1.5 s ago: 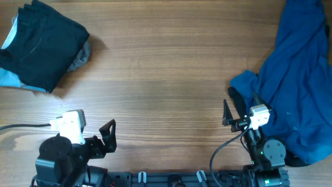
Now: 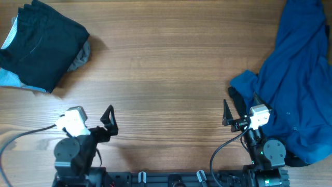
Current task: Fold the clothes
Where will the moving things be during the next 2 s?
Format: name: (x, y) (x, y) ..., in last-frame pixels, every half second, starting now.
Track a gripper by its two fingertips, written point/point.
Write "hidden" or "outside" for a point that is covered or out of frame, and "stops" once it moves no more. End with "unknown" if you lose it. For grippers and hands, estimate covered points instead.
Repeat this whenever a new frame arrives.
robot's left gripper: (85, 110)/(111, 107) (87, 97)/(114, 98) (90, 99)/(117, 100) stops

